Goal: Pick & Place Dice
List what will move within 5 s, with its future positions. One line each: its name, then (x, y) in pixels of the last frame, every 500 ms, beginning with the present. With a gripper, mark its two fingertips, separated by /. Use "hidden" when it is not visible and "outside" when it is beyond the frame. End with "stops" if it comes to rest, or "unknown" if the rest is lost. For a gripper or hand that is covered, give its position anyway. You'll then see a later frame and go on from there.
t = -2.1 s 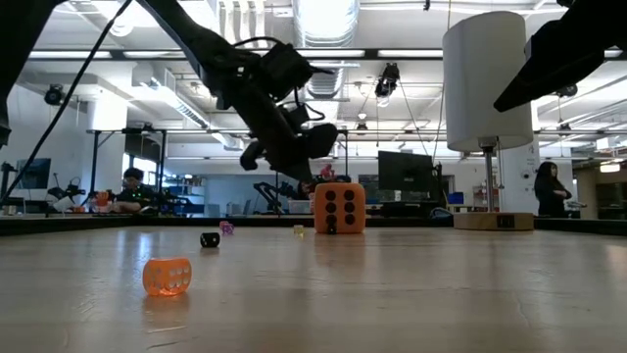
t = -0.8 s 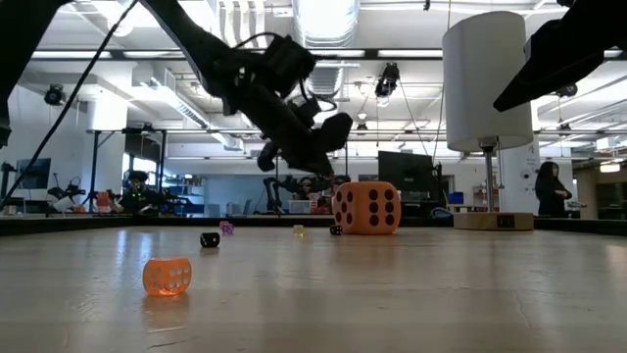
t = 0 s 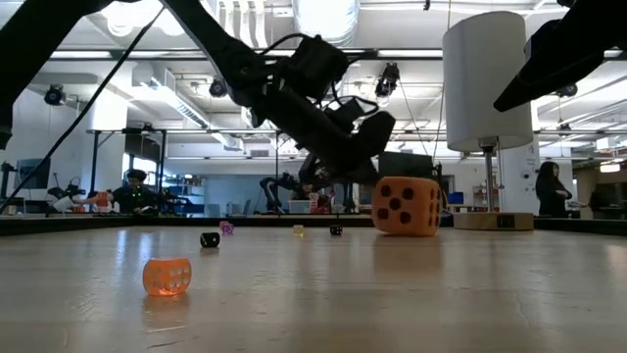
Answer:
large orange foam die: (407, 206) (415, 206) (424, 207) stops
robot's left gripper: (380, 183)/(382, 182) (397, 175)/(399, 174) (371, 98)/(373, 97) (344, 41)/(344, 40) (309, 61)/(310, 60) (305, 59)/(305, 58) (294, 55)/(295, 54) (275, 36)/(276, 35) stops
robot's right gripper: (521, 83)/(498, 108) (522, 77)/(498, 104) (514, 81)/(493, 105) (477, 92)/(469, 115) (453, 124)/(442, 145) (447, 130)/(427, 140) stops

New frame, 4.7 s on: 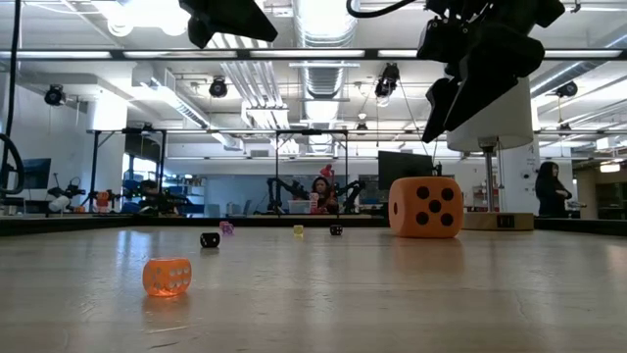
robot's right gripper: (447, 127)/(426, 140) (448, 128)/(425, 139) (439, 151)/(418, 156) (436, 168)/(416, 173) (432, 177)/(413, 181) (435, 173)/(416, 181) (436, 171)/(416, 178) (438, 177)/(416, 182) (437, 171)/(415, 177) (435, 167)/(414, 171) (436, 174)/(415, 178)

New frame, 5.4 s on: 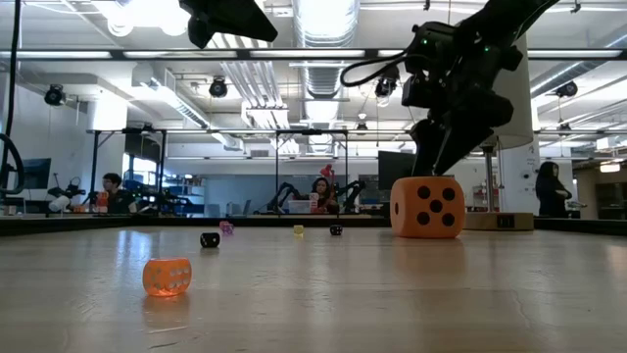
large orange foam die: (427, 207) (427, 207) (427, 206) (427, 207) (427, 207) (427, 207) (427, 207) (427, 207) (429, 206) (453, 182) (505, 126)
robot's right gripper: (437, 171)/(415, 177) (439, 175)/(417, 180) (439, 177)/(417, 182) (437, 175)/(417, 179) (434, 168)/(416, 173) (436, 176)/(417, 182) (438, 180)/(418, 185) (438, 186)/(417, 189) (437, 187)/(421, 189) (444, 165)/(426, 168) (499, 101)/(474, 113)

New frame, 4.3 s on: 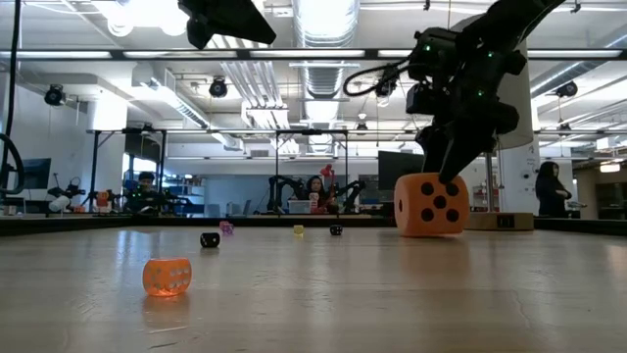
large orange foam die: (432, 204) (484, 148) (536, 92) hidden hidden hidden hidden hidden hidden hidden hidden
robot's right gripper: (441, 179)/(424, 183) (471, 131)/(450, 139) (558, 59)/(520, 80) outside outside outside outside outside outside outside outside

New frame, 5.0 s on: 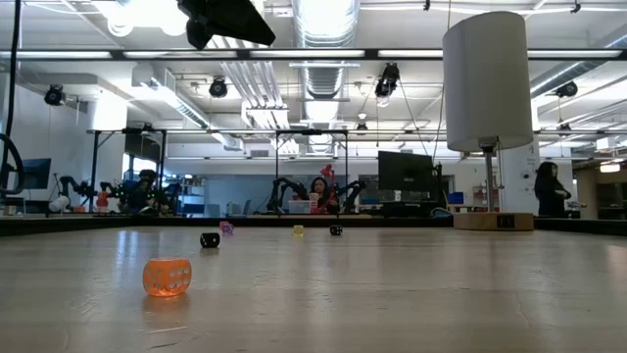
robot's left gripper: (272, 41)/(273, 40) (272, 41)/(273, 41) (272, 42)/(273, 41) (272, 41)/(273, 40) (272, 41)/(273, 40) (264, 52)/(265, 51) (233, 34)/(233, 33) (217, 112)/(216, 112) (214, 158)/(210, 156) (201, 216)/(200, 217) (191, 244)/(190, 248)
robot's right gripper: outside outside outside/(539, 36) (565, 1)/(534, 39) stops

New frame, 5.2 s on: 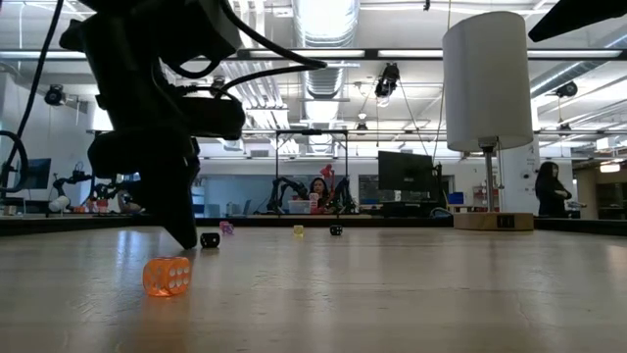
small black die: (210, 240) (211, 240) (227, 240) (248, 240) (252, 240) (277, 240) (316, 240) (365, 240) (394, 240) stops
robot's left gripper: (193, 243)/(192, 247) (195, 243)/(194, 246) (200, 247)/(200, 251) (251, 228)/(251, 230) (231, 239)/(230, 242) (269, 242)/(270, 246) (308, 245)/(310, 249) (367, 241)/(371, 245) (393, 208)/(398, 211) (359, 112)/(362, 110) (322, 28)/(324, 24)
robot's right gripper: outside/(533, 38) outside/(533, 37) outside/(532, 35) outside/(532, 35) outside/(532, 35) outside/(532, 35) outside/(532, 35) outside/(532, 35) outside/(532, 35) outside/(530, 31) (543, 30)/(515, 59)

